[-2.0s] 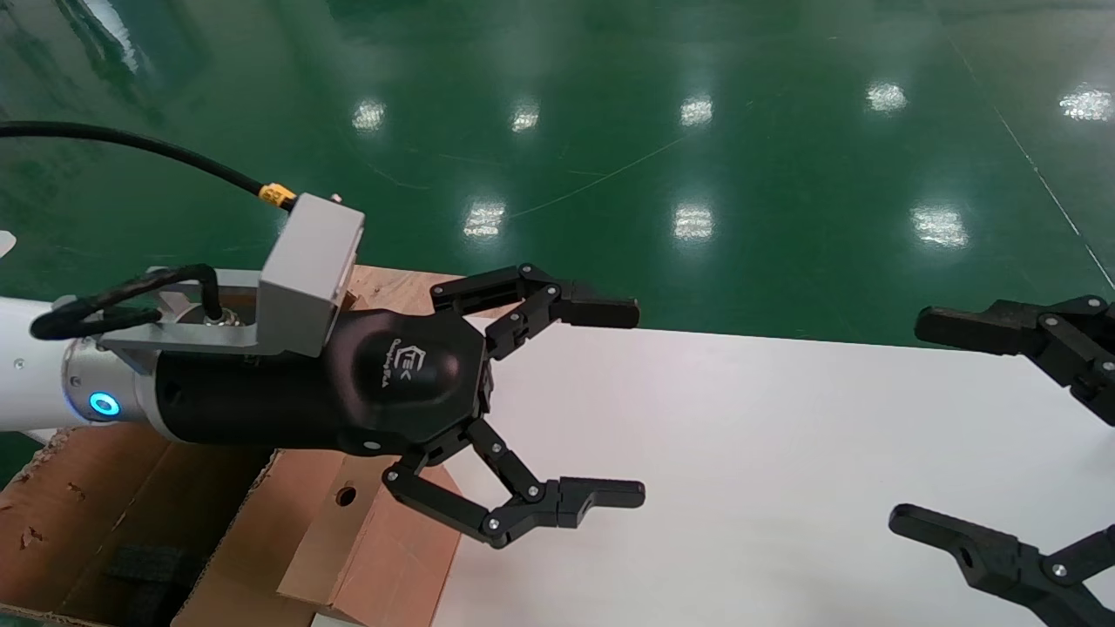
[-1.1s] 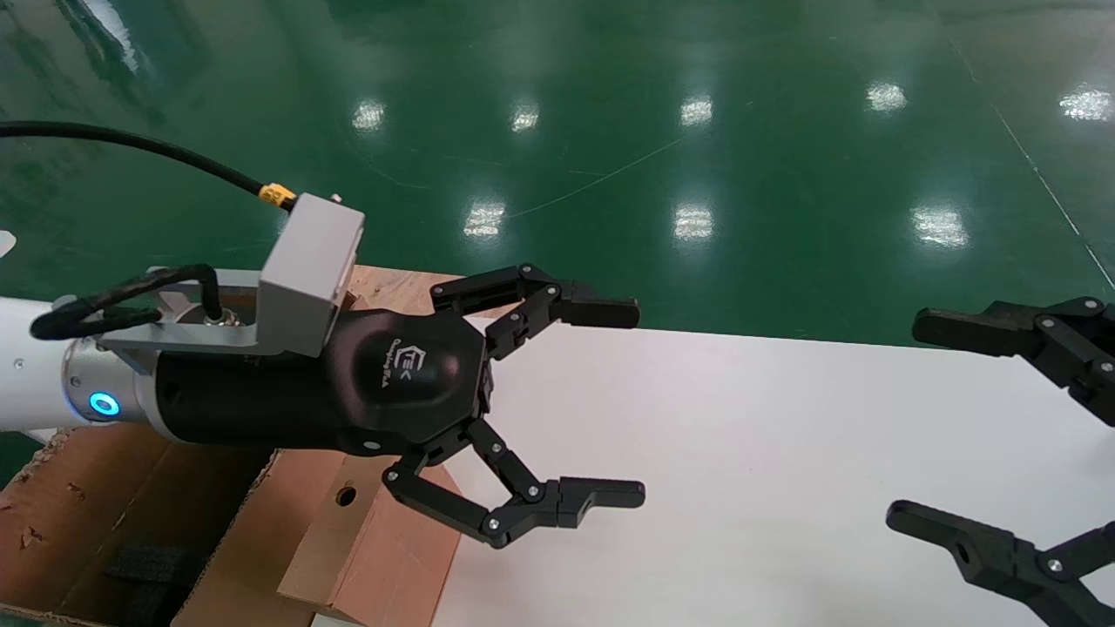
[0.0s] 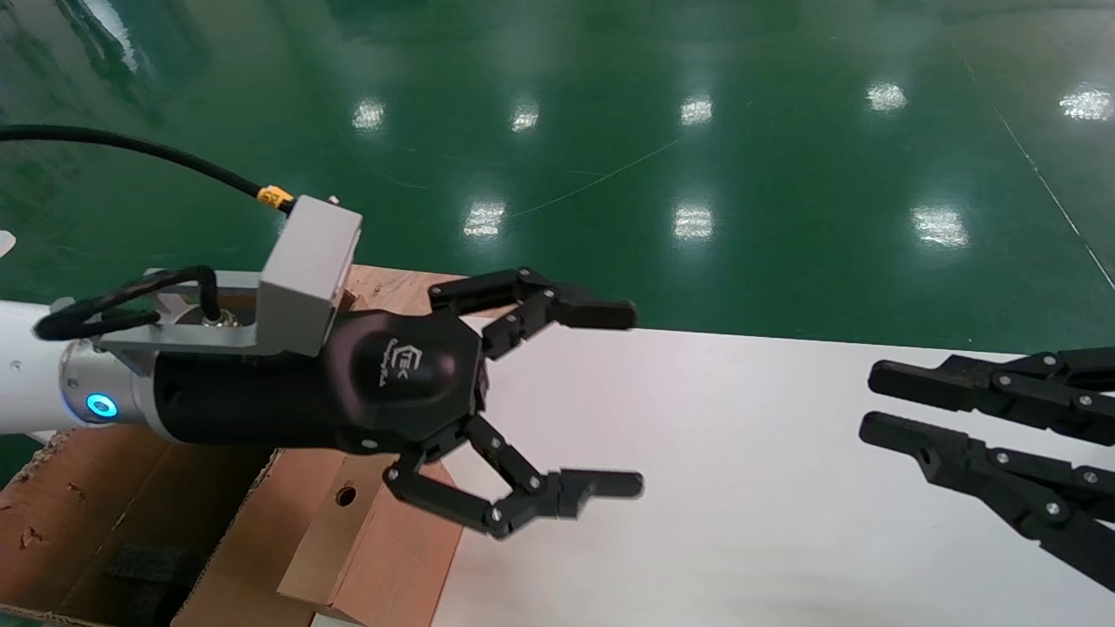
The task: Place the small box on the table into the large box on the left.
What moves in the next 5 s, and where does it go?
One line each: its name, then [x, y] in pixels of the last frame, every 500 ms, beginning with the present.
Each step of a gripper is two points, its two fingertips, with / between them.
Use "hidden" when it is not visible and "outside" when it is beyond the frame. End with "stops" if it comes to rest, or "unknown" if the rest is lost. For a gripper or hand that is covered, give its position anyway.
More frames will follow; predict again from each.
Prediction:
robot's left gripper: [652, 463]/[650, 324] [612, 413]/[601, 301] [593, 399]/[578, 303] [583, 403]/[564, 319] [556, 394]/[536, 316] [533, 321]/[504, 255] [480, 376]/[449, 317] [440, 424]/[412, 364] [426, 443]/[401, 379] [428, 450]/[403, 384] [431, 409]/[397, 349]
robot's right gripper: [1096, 495]/[1107, 426] [1094, 466]/[1096, 450] stops

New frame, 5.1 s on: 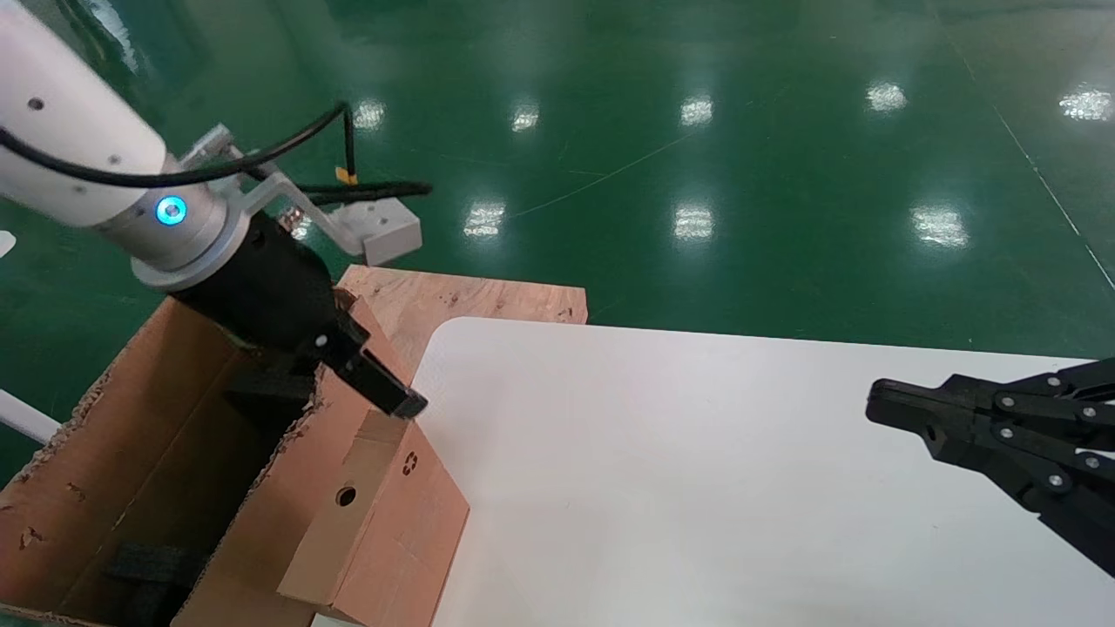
small brown cardboard box: [376, 528] [376, 528] [376, 528] [376, 528] [376, 528] [376, 528] [377, 528] [382, 532] [399, 494] [375, 289] [210, 211]
robot's left gripper: [430, 400]/[393, 341] [414, 488]/[371, 429] [403, 528]/[357, 469] [428, 533]/[380, 478] [443, 526]/[394, 472] [443, 525]/[394, 472] [442, 524]/[395, 475] [436, 518]/[405, 485] [451, 460]/[438, 446] [420, 218]/[410, 211] [217, 160]/[208, 154]

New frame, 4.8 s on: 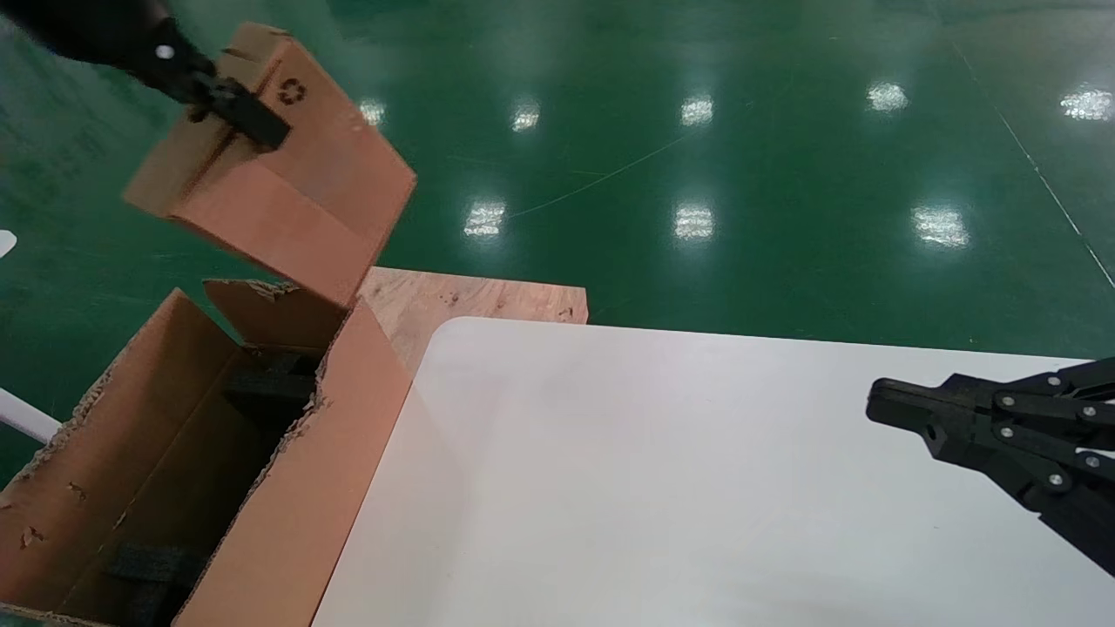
small brown cardboard box: [272, 164] [118, 282] [126, 415] [142, 408] [142, 398] [131, 422] [121, 446] [118, 466] [118, 468] [128, 468] [193, 487]
robot's left gripper: [293, 141]/[284, 134] [165, 248]/[157, 244] [175, 369]/[168, 366] [183, 354]/[176, 351] [174, 361]/[168, 358] [155, 391]/[149, 388] [153, 405]/[147, 402] [144, 426]/[138, 424] [142, 431]/[135, 428] [146, 432]/[127, 425] [178, 418]/[134, 402]

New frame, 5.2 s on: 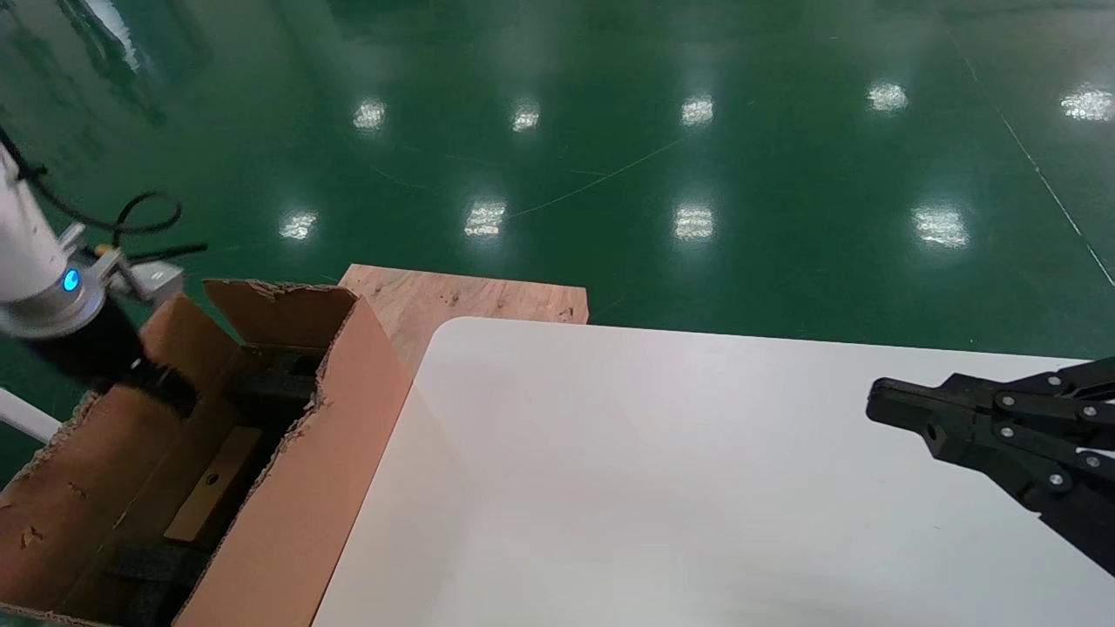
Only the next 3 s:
robot's left gripper: [233, 384]/[184, 364] [440, 346]/[406, 309] [488, 417]/[468, 352] [523, 417]/[504, 352] [619, 483]/[614, 390] [684, 523]/[690, 398] [690, 516]/[700, 363]
robot's right gripper: [1097, 461]/[1098, 450] [1097, 460]/[1098, 450] [1097, 470]/[1102, 440] [1106, 514]/outside outside outside outside

